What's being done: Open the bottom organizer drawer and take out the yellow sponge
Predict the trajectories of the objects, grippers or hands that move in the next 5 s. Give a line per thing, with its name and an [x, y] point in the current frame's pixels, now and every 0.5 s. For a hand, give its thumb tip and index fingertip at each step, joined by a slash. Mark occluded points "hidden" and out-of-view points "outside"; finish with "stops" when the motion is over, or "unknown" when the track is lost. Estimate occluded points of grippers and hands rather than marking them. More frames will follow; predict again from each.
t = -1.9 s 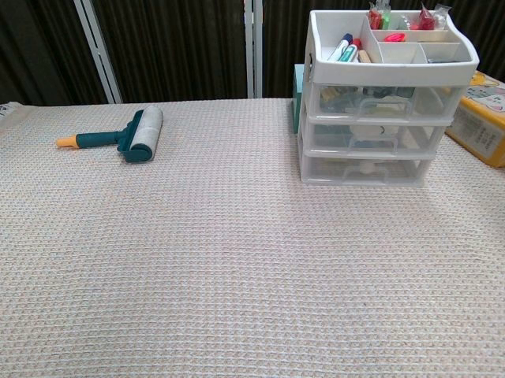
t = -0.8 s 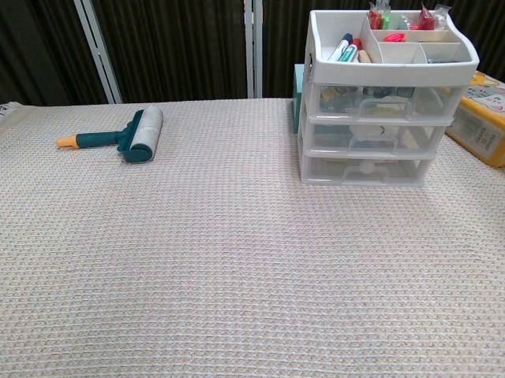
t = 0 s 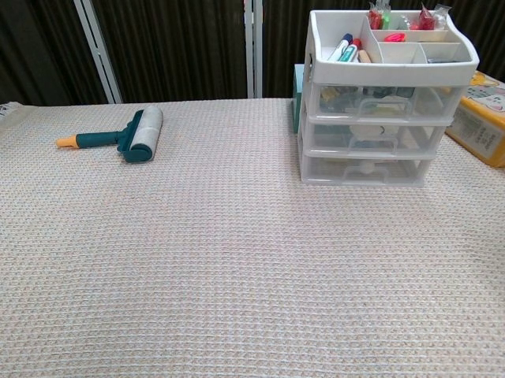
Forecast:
clear bottom drawer: [364, 161] [364, 161] [364, 161] [364, 161] [364, 161] [364, 161] [364, 161] [363, 160] [370, 166] [373, 176] [373, 176]
yellow sponge: [336, 157] [336, 157] [336, 157] [336, 157] [336, 157] [336, 157] [336, 157] [336, 155] [340, 160] [342, 169] [342, 169]
five-fingered robot hand: outside [435, 176]/[424, 136] [387, 173]/[392, 178] [358, 176]/[354, 183] [357, 168]/[351, 181] [359, 166]/[350, 183] [360, 160]/[350, 176] [359, 156]/[350, 173] [368, 164]/[358, 179] [371, 180]/[359, 193] [369, 186]/[361, 204]

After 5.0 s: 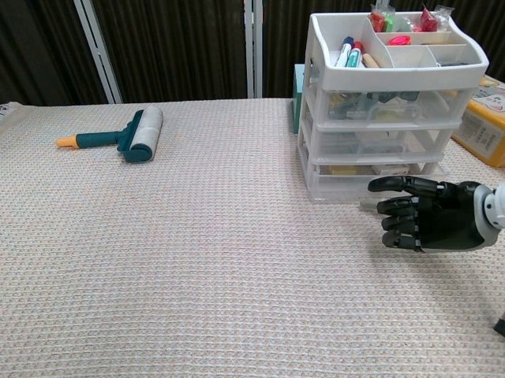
clear bottom drawer: [373, 176] [373, 176] [373, 176] [373, 177] [373, 178] [375, 181] [377, 187] [383, 196] [387, 203] [391, 208] [392, 211]
yellow sponge: [342, 169] [342, 169] [342, 169] [342, 169] [342, 170] [344, 173] [346, 178] [350, 189] [353, 198] [354, 204] [354, 207]
five-fingered robot hand: [369, 186]/[361, 204] [384, 190]/[374, 195] [420, 188]/[413, 157] [402, 197]/[390, 169] [384, 195]/[374, 175] [375, 194]/[368, 179] [376, 200]/[369, 187] [385, 217]/[376, 203] [393, 232]/[381, 217] [397, 243]/[384, 225] [392, 249]/[379, 224]

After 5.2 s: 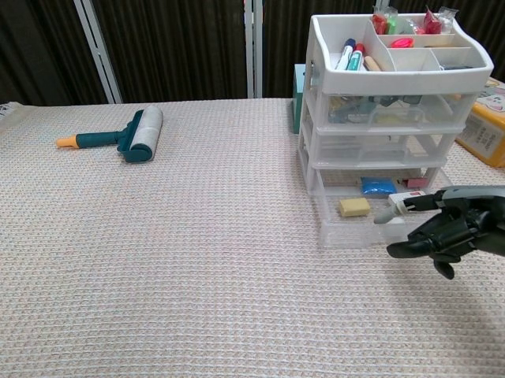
five-fingered robot hand: [388, 250]/[376, 221] [392, 211]/[382, 170] [390, 188]/[385, 155] [377, 202]/[371, 167] [373, 205]/[358, 168] [371, 218]/[346, 169] [367, 218]/[347, 183] [353, 217]/[335, 180] [359, 217]/[340, 183] [362, 223]/[344, 190] [360, 221]/[344, 194]

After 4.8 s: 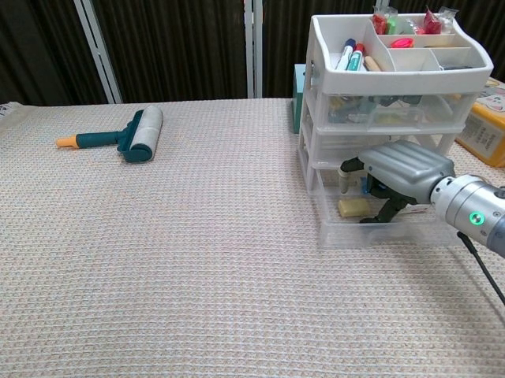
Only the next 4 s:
yellow sponge: [353, 207] [353, 207] [357, 209] [359, 206] [375, 176] [454, 131] hidden hidden hidden
five-fingered robot hand: [361, 222]/[344, 192] [359, 220]/[344, 197] [360, 220]/[349, 202] [363, 218]/[353, 198] [378, 188]/[368, 167] [456, 145]/[447, 121] outside outside outside

